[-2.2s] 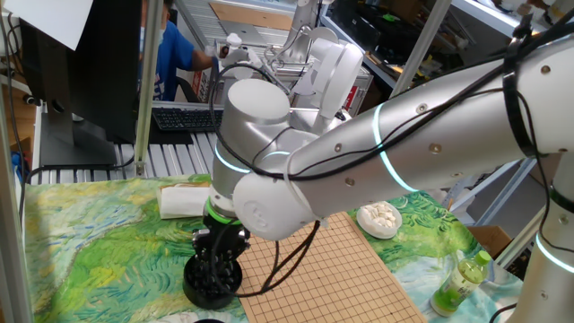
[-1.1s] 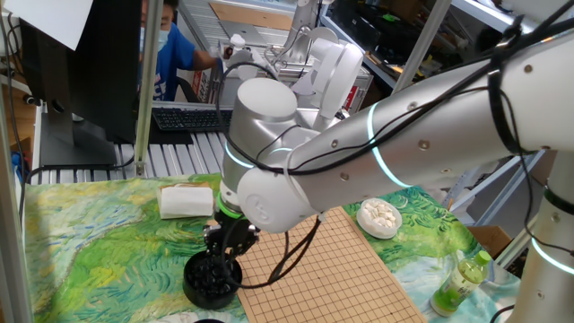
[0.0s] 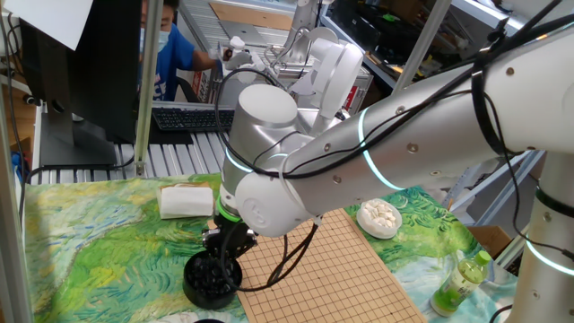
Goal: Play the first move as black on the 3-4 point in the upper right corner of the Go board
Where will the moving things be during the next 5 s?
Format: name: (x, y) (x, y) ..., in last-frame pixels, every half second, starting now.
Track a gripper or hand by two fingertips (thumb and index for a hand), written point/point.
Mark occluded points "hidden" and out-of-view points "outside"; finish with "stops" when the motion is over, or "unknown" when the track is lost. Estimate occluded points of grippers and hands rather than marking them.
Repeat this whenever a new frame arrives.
black Go stone: (216, 257) (216, 257) (216, 257) (216, 256) (216, 255) (216, 254) (218, 251) (220, 250) (224, 249) (235, 243) (250, 230)
human hand: (226, 52)/(233, 55) (225, 49)/(233, 52) (225, 47)/(232, 49) (225, 45)/(232, 46) (225, 42)/(232, 43) (226, 41)/(233, 42) (225, 39)/(232, 40) (224, 39)/(231, 39) (226, 39)/(234, 39) (232, 36)/(240, 37) (239, 33)/(247, 34)
gripper: (217, 266)/(225, 266) (220, 265)/(221, 265) (218, 259)/(220, 259) (216, 254)/(217, 255) (216, 250)/(217, 251) (215, 251)/(217, 251) (215, 251)/(216, 250) (217, 250)/(218, 250) (221, 249)/(222, 248) (230, 238)/(231, 238) (244, 222)/(245, 222)

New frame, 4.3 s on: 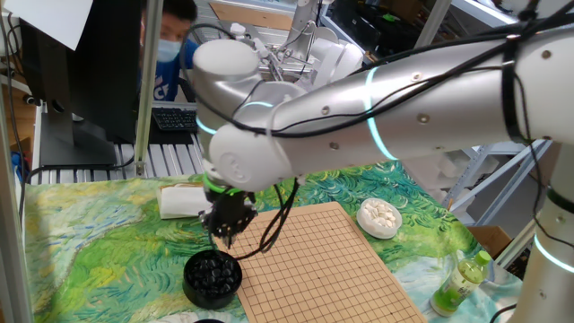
black Go stone: (229, 248) (244, 235) (259, 223) (273, 212) (281, 209) (286, 211) stops
human hand: (230, 38)/(238, 38) (236, 34)/(244, 35) (243, 31)/(251, 32) (249, 28)/(257, 29) (252, 29)/(260, 30) (255, 31)/(263, 32) (256, 31)/(264, 32) (247, 27)/(255, 28) (229, 24)/(237, 25) (217, 25)/(224, 26) (211, 26)/(218, 26)
gripper: (228, 242)/(229, 242) (242, 225)/(243, 224) (257, 218)/(258, 218) (272, 210)/(273, 210) (281, 206)/(282, 206) (285, 210)/(286, 210) stops

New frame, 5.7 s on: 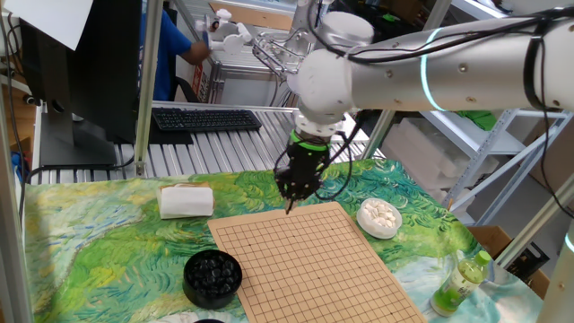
black Go stone: (287, 212) (299, 208) (313, 208) (325, 210) (333, 214) (333, 217) stops
human hand: (213, 23)/(220, 25) (222, 24)/(229, 26) (229, 27)/(236, 28) (235, 30)/(242, 31) (239, 32)/(247, 34) (240, 34)/(247, 36) (240, 35)/(248, 37) (240, 35)/(248, 37) (240, 35)/(248, 37) (238, 32)/(245, 34) (216, 13)/(224, 14)
gripper: (287, 210)/(288, 210) (298, 205)/(299, 205) (317, 205)/(318, 205) (328, 209)/(329, 209) (334, 212)/(335, 212) (335, 217)/(336, 217) stops

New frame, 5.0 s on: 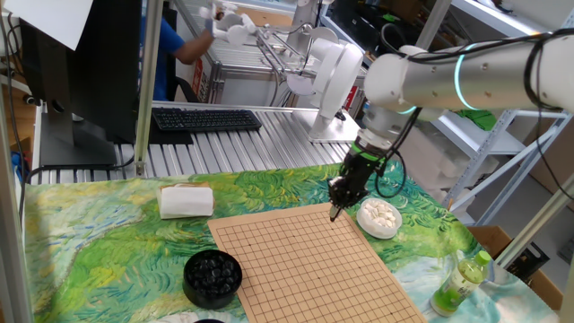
black Go stone: (332, 219) (333, 220) (332, 221) (333, 212) (336, 207) (338, 202) (342, 203) (341, 202) (339, 205) (337, 208) (334, 211)
gripper: (333, 217)/(334, 217) (333, 218)/(334, 218) (333, 220)/(334, 220) (333, 209)/(334, 209) (335, 201)/(336, 200) (340, 198)/(341, 198) (343, 200)/(344, 200) (342, 200)/(343, 200) (340, 204)/(341, 204) (338, 207)/(339, 207) (335, 211)/(336, 211)

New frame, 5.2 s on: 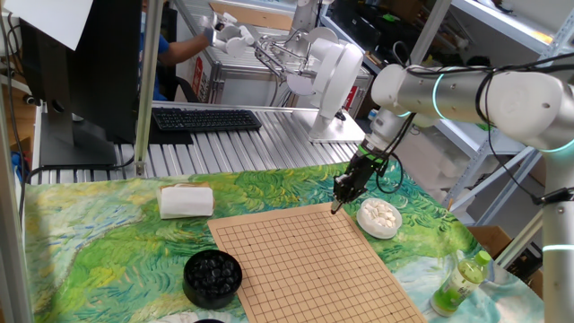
human hand: (216, 24)/(224, 26) (216, 25)/(224, 26) (216, 26)/(224, 28) (215, 26)/(223, 28) (214, 25)/(222, 27) (214, 19)/(222, 21) (218, 8)/(227, 10) (224, 3)/(232, 5) stops

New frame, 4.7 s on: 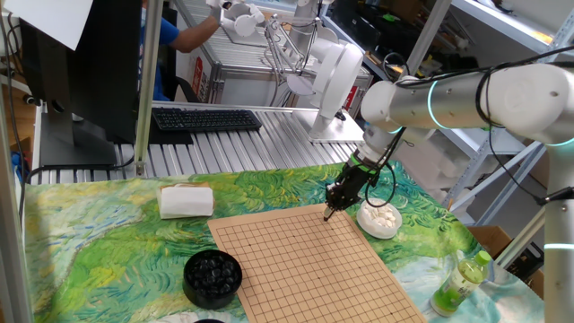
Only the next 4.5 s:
gripper: (327, 217)/(328, 218) (329, 218)/(330, 218) (328, 218)/(329, 218) (327, 218)/(328, 219) (327, 219)/(328, 219) (327, 219)/(328, 219) (325, 218)/(331, 220) (325, 218)/(340, 221) (335, 220)/(346, 220) (341, 226)/(341, 226)

